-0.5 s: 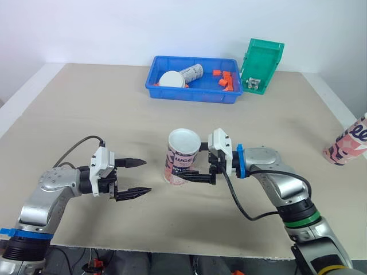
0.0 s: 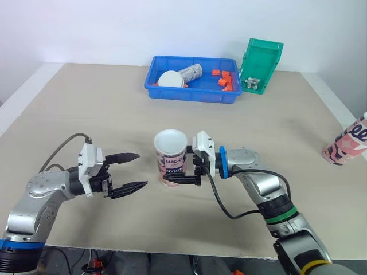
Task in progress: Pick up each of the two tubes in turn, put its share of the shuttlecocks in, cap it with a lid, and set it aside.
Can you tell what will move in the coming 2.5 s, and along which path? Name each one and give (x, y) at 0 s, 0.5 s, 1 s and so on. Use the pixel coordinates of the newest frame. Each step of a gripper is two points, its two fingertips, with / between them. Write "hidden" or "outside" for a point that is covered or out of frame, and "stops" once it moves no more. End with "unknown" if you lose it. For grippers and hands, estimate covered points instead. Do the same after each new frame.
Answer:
pink shuttlecock tube with white lid: (171, 158) (189, 143) (249, 136) (310, 130) stops
left gripper: (140, 156)/(148, 182) (159, 139)/(167, 166) (179, 129)/(190, 155) (200, 120)/(212, 144) (182, 127)/(194, 148) (171, 132)/(183, 151)
right gripper: (163, 177)/(167, 151) (175, 156)/(181, 135) (231, 144)/(243, 129) (286, 133)/(306, 124) (281, 155)/(301, 147) (278, 168)/(299, 162)

